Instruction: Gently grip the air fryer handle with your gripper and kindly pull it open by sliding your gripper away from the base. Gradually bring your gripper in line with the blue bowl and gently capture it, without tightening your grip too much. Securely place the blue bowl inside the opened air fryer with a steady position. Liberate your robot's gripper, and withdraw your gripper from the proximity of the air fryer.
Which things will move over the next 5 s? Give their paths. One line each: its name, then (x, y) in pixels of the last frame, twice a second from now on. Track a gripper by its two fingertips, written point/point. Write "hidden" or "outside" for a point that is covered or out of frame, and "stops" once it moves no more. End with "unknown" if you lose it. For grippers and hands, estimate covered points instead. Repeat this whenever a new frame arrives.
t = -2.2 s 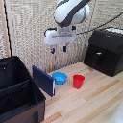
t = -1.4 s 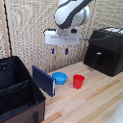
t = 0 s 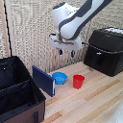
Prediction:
gripper: (73, 55)/(62, 53) (75, 56)/(65, 53) (78, 57)/(69, 53) (82, 56)/(73, 53) (88, 58)/(80, 55) (95, 61)/(87, 57) (101, 61)/(94, 57) (101, 61)/(94, 57) (100, 60)/(97, 59) stops

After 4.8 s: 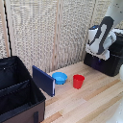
black air fryer drawer: (103, 60) (102, 60) (100, 61) (98, 62) (96, 64) (94, 65) (94, 66) stops
gripper: (100, 60)/(97, 59) (98, 61)/(95, 59) (96, 61)/(92, 60) (90, 63)/(87, 61) (88, 65)/(85, 63) (87, 67)/(83, 65) (86, 71)/(83, 69) (86, 68)/(80, 65) (89, 62)/(80, 59) (87, 64)/(76, 62) (82, 66)/(71, 66)

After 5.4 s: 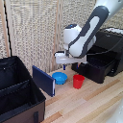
blue bowl: (60, 78) (60, 78) (60, 78) (59, 77) (58, 77) (57, 76) (58, 69) (59, 55) (64, 44) (68, 39) (77, 39)
gripper: (77, 67)/(66, 68) (74, 69)/(64, 70) (72, 75)/(62, 76) (71, 76)/(61, 77) (69, 76)/(62, 77) (66, 75)/(65, 76) (66, 66)/(65, 66) (67, 53)/(67, 54) (72, 42)/(72, 42) (76, 39)/(76, 39) (83, 40)/(83, 40)

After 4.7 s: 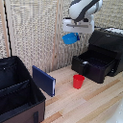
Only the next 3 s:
blue bowl: (70, 38) (81, 39) (85, 47) (89, 55) (91, 60) (90, 63) (90, 63)
gripper: (78, 39)/(77, 39) (89, 40)/(88, 40) (97, 47)/(97, 47) (99, 56)/(99, 56) (98, 64)/(98, 64) (99, 66)/(97, 65) (104, 65)/(95, 64)

